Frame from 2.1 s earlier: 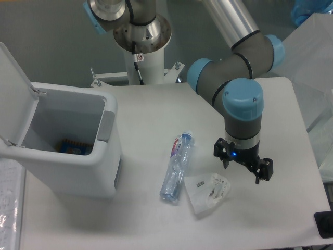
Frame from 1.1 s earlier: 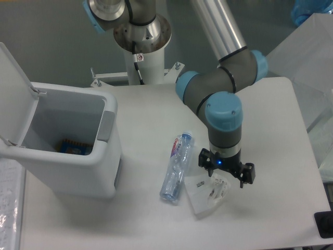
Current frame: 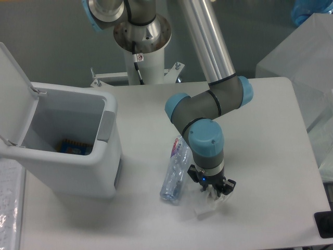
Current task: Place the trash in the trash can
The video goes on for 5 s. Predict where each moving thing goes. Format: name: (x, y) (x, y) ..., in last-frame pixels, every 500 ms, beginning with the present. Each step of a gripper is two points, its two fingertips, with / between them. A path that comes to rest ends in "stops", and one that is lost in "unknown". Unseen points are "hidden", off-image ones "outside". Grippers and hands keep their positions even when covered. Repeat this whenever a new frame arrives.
white plastic wrapper: (208, 198) (215, 208) (190, 214) (137, 179) (90, 135) (61, 128) (76, 149) stops
gripper: (213, 192)/(213, 192) (219, 198)/(219, 198) (195, 203)/(195, 203) (145, 168)/(145, 168) (100, 121)/(100, 121) (70, 116)/(52, 106) (87, 116)/(51, 97) (168, 161)/(129, 147) (197, 201)/(163, 190) (201, 196)/(171, 186) (191, 193)/(163, 183)

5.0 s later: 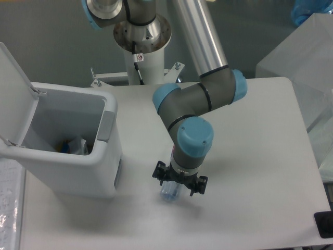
clear plastic bottle: (177, 167) (177, 167) (179, 168) (182, 174) (171, 173) (142, 157) (112, 141) (64, 122) (51, 128) (70, 147) (70, 147)
gripper: (191, 193)/(163, 183) (187, 193)/(160, 185) (179, 192)/(166, 188) (184, 198)/(172, 195) (185, 202)/(169, 198) (161, 188)/(142, 179) (126, 156)/(106, 142) (66, 126)/(47, 110) (67, 133)/(30, 98) (102, 142)/(65, 109) (193, 167)/(156, 142)

